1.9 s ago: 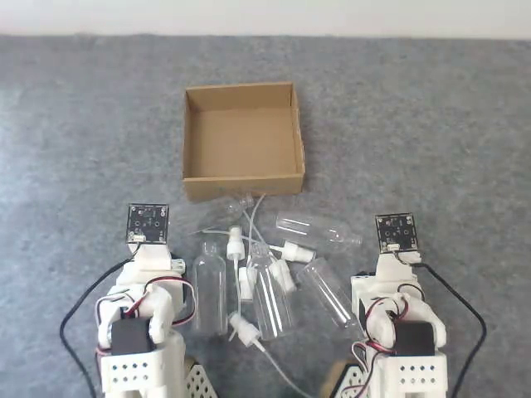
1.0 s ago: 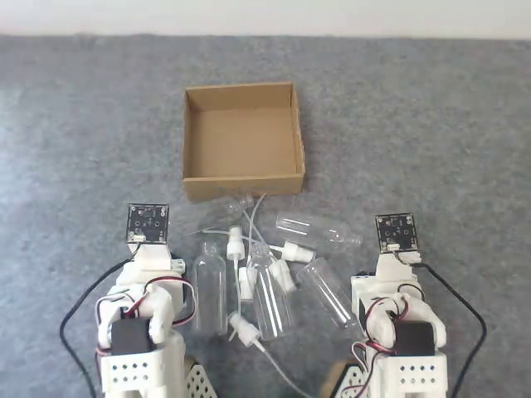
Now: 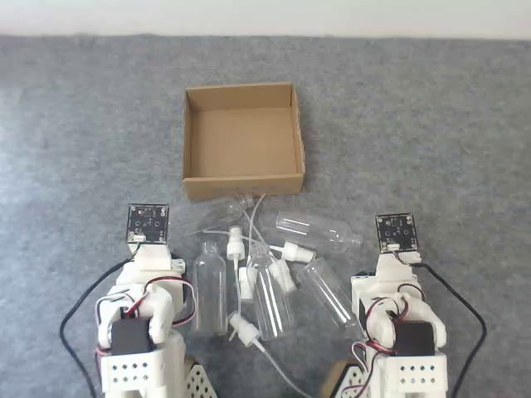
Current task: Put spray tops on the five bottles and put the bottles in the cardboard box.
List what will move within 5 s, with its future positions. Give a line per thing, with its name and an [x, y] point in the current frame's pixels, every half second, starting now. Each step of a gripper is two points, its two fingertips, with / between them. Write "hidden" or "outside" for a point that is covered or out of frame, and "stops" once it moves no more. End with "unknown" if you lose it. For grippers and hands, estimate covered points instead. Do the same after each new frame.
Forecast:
left gripper: [158, 264]/[165, 264] [158, 264]/[165, 264] [154, 255]/[162, 254] [145, 232]/[153, 230] [126, 229]/[134, 227] [121, 230]/[130, 227] [121, 230]/[129, 227] [121, 230]/[129, 227] [115, 233]/[159, 222] stops
right gripper: [373, 282]/[380, 281] [373, 282]/[380, 281] [375, 277]/[383, 277] [383, 266]/[391, 266] [389, 242]/[398, 242] [395, 214]/[405, 212] [358, 212]/[368, 207] [293, 246]/[305, 239] [264, 277]/[286, 263] [254, 289]/[283, 273] [251, 290]/[282, 274]

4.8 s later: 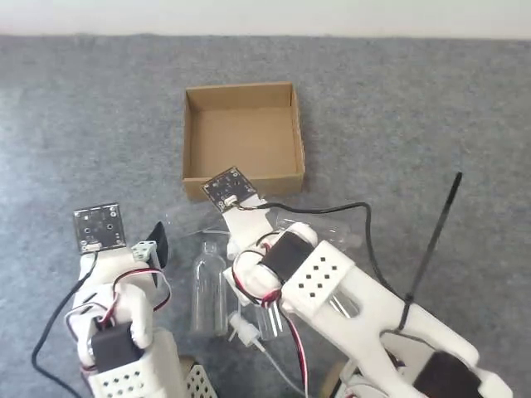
clear plastic bottle: [270, 293] [270, 293] [270, 293] [270, 294] [268, 295] [266, 296] [266, 295] [270, 287] [281, 265] [301, 236] [326, 211]
right gripper: [252, 290]/[282, 274] [249, 289]/[281, 273] [249, 288]/[281, 272] [250, 291]/[282, 275] [248, 292]/[280, 277] [247, 293]/[279, 278] [247, 294]/[279, 280] [251, 289]/[283, 274] [261, 269]/[296, 255] [274, 236]/[315, 223] [299, 203]/[342, 195]

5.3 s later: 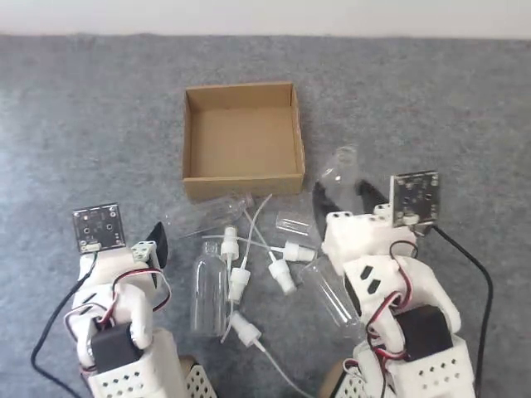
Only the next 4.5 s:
clear plastic bottle: [343, 196] [367, 180] stops
clear plastic bottle: [208, 290] [208, 290] [208, 290] [208, 290] [208, 290] [209, 290] [213, 290] [209, 295] [194, 297] [191, 296]
left gripper: [115, 233]/[160, 221] [120, 230]/[165, 224] [140, 225]/[185, 227] [176, 230]/[219, 243] [200, 236]/[237, 248] [206, 237]/[237, 247] [210, 241]/[239, 249] [220, 247]/[244, 254] [226, 247]/[243, 253] [227, 242]/[242, 248]
right gripper: [318, 182]/[361, 180] [344, 167]/[387, 171] stops

